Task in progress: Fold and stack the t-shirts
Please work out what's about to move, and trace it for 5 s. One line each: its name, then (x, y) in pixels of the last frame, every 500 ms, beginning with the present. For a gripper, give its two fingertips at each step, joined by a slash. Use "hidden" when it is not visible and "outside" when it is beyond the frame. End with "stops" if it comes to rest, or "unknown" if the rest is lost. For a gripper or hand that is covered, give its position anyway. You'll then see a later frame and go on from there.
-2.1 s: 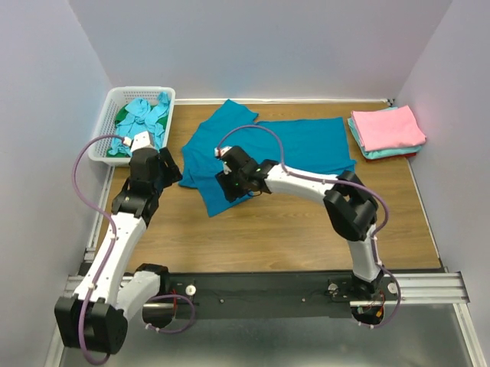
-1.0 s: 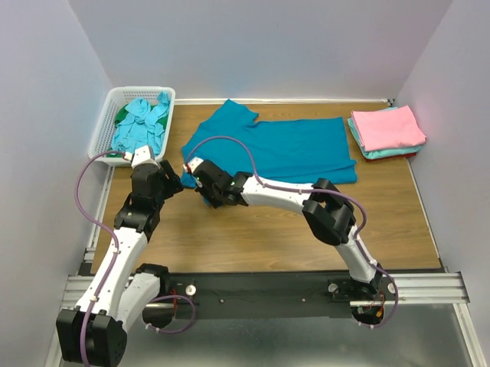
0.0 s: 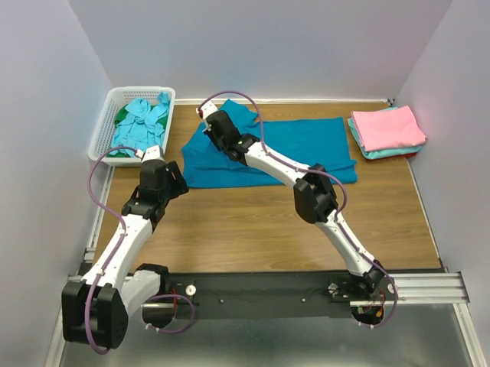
teal t-shirt: (266, 150) (266, 150) (266, 150) (264, 150) (262, 151) (261, 151) (261, 151) (260, 151) (262, 154) (267, 160) (266, 162)
robot's left gripper: (168, 186)/(184, 181) (171, 188)/(187, 183) (176, 186)/(189, 182) (192, 176)/(198, 174) (179, 186)/(184, 183) (186, 173)/(192, 171) (189, 183)/(194, 180) (188, 185)/(193, 182) (188, 185)/(192, 182) (184, 196)/(189, 193) (170, 187)/(184, 180)
robot's right gripper: (219, 137)/(219, 137) (216, 131)/(217, 131) (227, 139)/(239, 130) (312, 143)/(325, 145) (326, 157)/(337, 162) (334, 161)/(341, 166) (350, 181)/(354, 186) (351, 168)/(356, 175) (329, 176)/(333, 183) (346, 185)/(349, 193) (340, 173)/(346, 183)

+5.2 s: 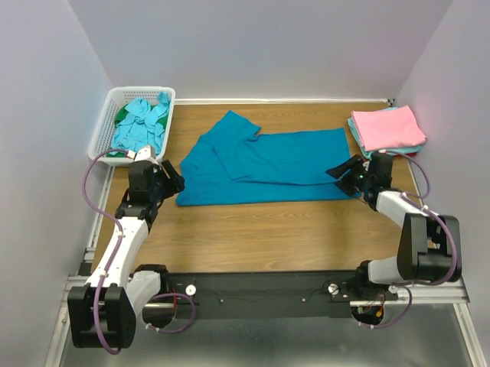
teal t-shirt: (266, 164) (266, 164) (266, 164) (266, 164) (266, 164) (266, 164) (266, 164) (266, 164) (266, 164) (270, 165) (272, 172)
robot's left gripper: (167, 184)/(182, 178) (167, 183)/(183, 177) (167, 182)/(183, 177) (167, 182)/(183, 177) (167, 182)/(183, 177) (167, 182)/(183, 177) (168, 182)/(183, 177) (168, 182)/(183, 177) (170, 184)/(185, 179) (190, 186)/(202, 182) (192, 192)/(202, 187)
robot's right gripper: (328, 171)/(335, 182) (321, 173)/(328, 186) (322, 172)/(329, 184) (327, 178)/(334, 190) (338, 168)/(345, 180) (338, 173)/(345, 185) (337, 164)/(344, 176) (334, 152)/(341, 163) (312, 150)/(320, 156) (314, 172)/(321, 179) (352, 189)/(355, 199)

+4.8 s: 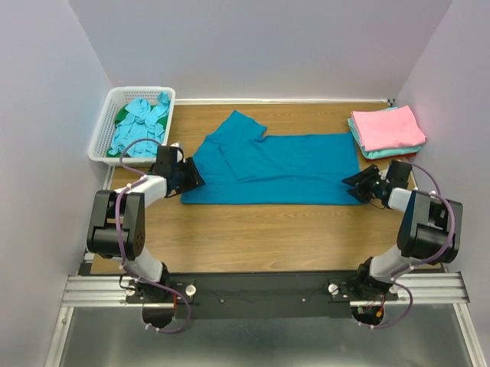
teal t-shirt: (273, 166) (270, 182) stops
robot's left gripper: (192, 187)/(203, 183) (188, 208)/(200, 202) (170, 189)/(185, 183) (163, 180)/(179, 174) (164, 179)/(180, 174) (164, 180)/(180, 174) stops
robot's right gripper: (344, 181)/(348, 191) (353, 197)/(358, 207) (292, 171)/(300, 172) (237, 189)/(242, 186) (231, 199)/(235, 195) (234, 198)/(237, 195) (237, 193)/(237, 193) (243, 183)/(243, 183) (245, 172)/(245, 172) (253, 170)/(253, 170) (260, 176)/(266, 173)

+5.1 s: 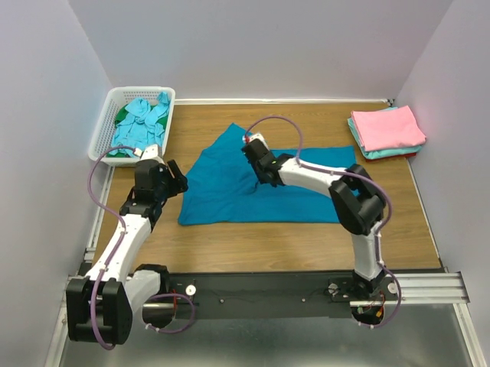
robot's left gripper: (170, 183)/(186, 178) (194, 204)/(207, 202) (191, 205)/(203, 201) (182, 209)/(196, 205) (191, 156)/(202, 154) (193, 150)/(202, 149) (195, 153)/(203, 152) (201, 153)/(201, 153) stops
robot's right gripper: (265, 175)/(272, 171) (326, 182)/(334, 184) (347, 204)/(357, 211) (351, 205)/(360, 213) (339, 161)/(348, 165) (329, 162)/(338, 165) (329, 164)/(337, 167) (330, 163)/(339, 166) (337, 150)/(342, 151) (341, 148)/(347, 148) (344, 149)/(349, 149)

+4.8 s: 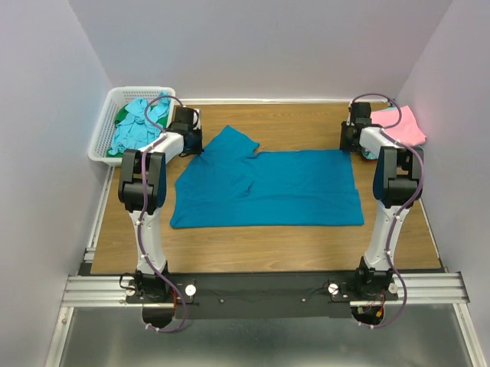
teal t-shirt: (266, 184) (266, 184) (266, 184) (266, 185) (266, 189) (265, 195) (265, 197) (264, 198) stops
robot's left gripper: (199, 152)/(199, 152) (199, 152)/(199, 152) (198, 154)/(198, 154) (195, 152)/(195, 152) (191, 157)/(191, 157) (189, 169)/(189, 169) (188, 183)/(188, 183) (186, 182)/(186, 182) (186, 184)/(186, 184) (184, 175)/(184, 175) (183, 181)/(183, 181)
robot's right gripper: (343, 149)/(349, 149) (345, 149)/(345, 149) (348, 148)/(348, 148) (355, 150)/(355, 150) (365, 154)/(365, 154) (363, 171)/(363, 171) (361, 179)/(361, 179) (361, 179)/(361, 179) (358, 183)/(358, 183) (359, 178)/(359, 178) (353, 184)/(357, 186)

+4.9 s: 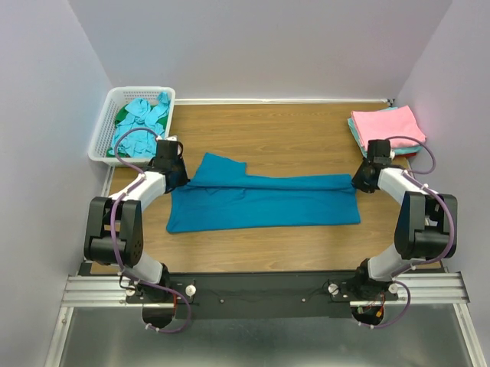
robot's left gripper: (183, 180)/(183, 180) (183, 184)/(183, 184) (181, 182)/(181, 182) (175, 196)/(189, 192) (167, 182)/(182, 178) (167, 179)/(182, 175) (167, 178)/(183, 175) stops
robot's right gripper: (355, 185)/(357, 186) (343, 168)/(351, 172) (300, 162)/(308, 164) (261, 164)/(269, 167) (234, 166)/(241, 169) (230, 172)/(230, 172) (221, 191)/(221, 191) (234, 223)/(234, 223) (238, 223)/(242, 219) (213, 193)/(217, 190) (208, 199)/(212, 197)

